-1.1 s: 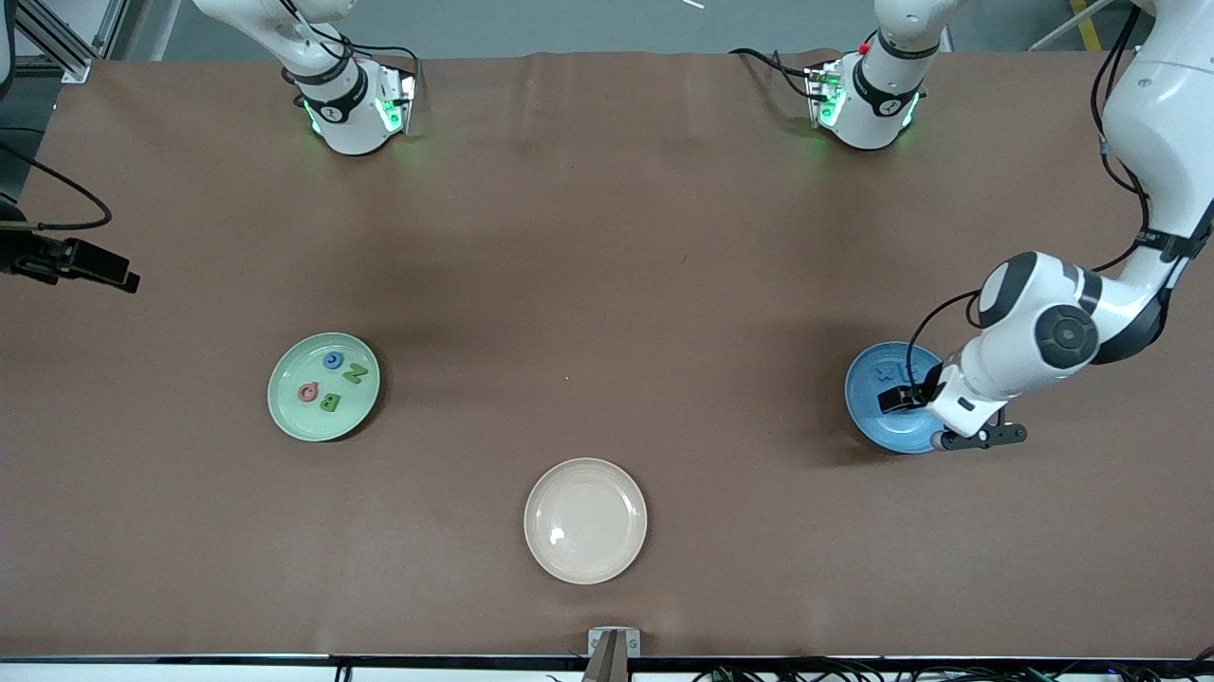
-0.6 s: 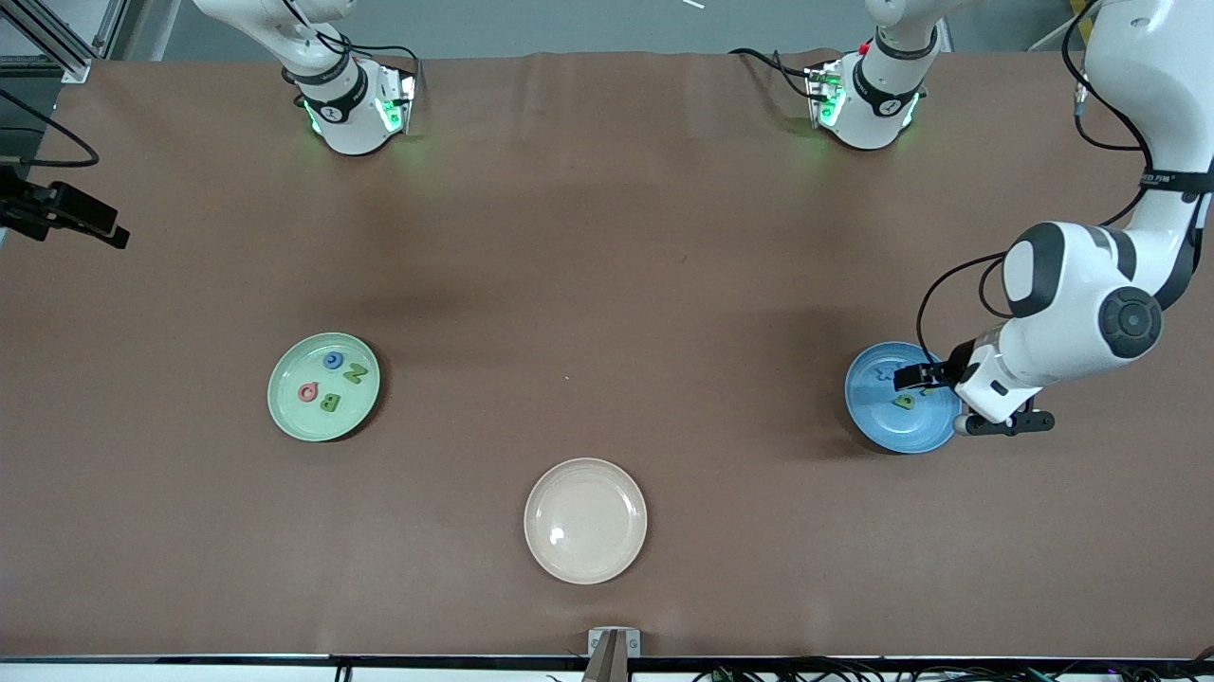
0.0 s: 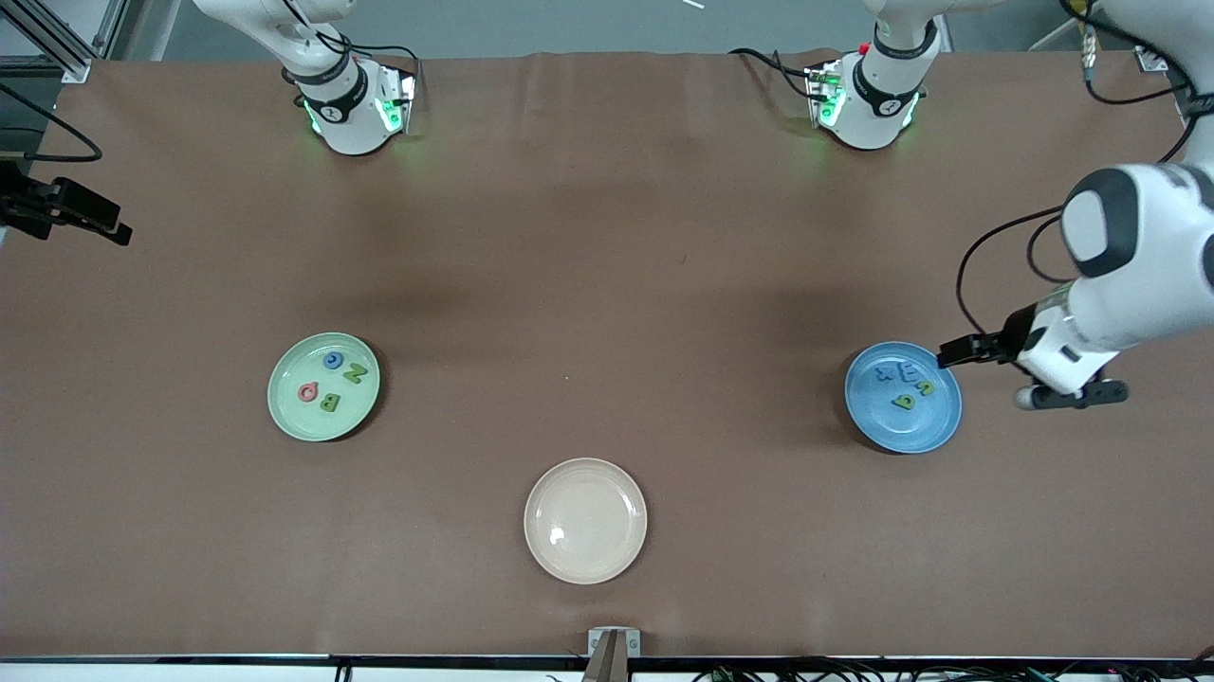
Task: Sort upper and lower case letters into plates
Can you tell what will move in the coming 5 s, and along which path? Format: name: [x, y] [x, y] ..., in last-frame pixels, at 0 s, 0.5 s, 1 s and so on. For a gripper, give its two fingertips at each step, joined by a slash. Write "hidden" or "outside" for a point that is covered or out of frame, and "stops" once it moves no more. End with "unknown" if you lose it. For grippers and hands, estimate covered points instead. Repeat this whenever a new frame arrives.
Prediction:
robot's left gripper: [940, 364]/[994, 360] [1025, 293]/[1091, 288] [1080, 256]/[1158, 252] [1091, 240]/[1172, 236] [1091, 243]/[1171, 239] [1091, 243]/[1171, 240] [1091, 243]/[1171, 240] [1071, 243]/[1157, 241] [1092, 243]/[1178, 239] stops

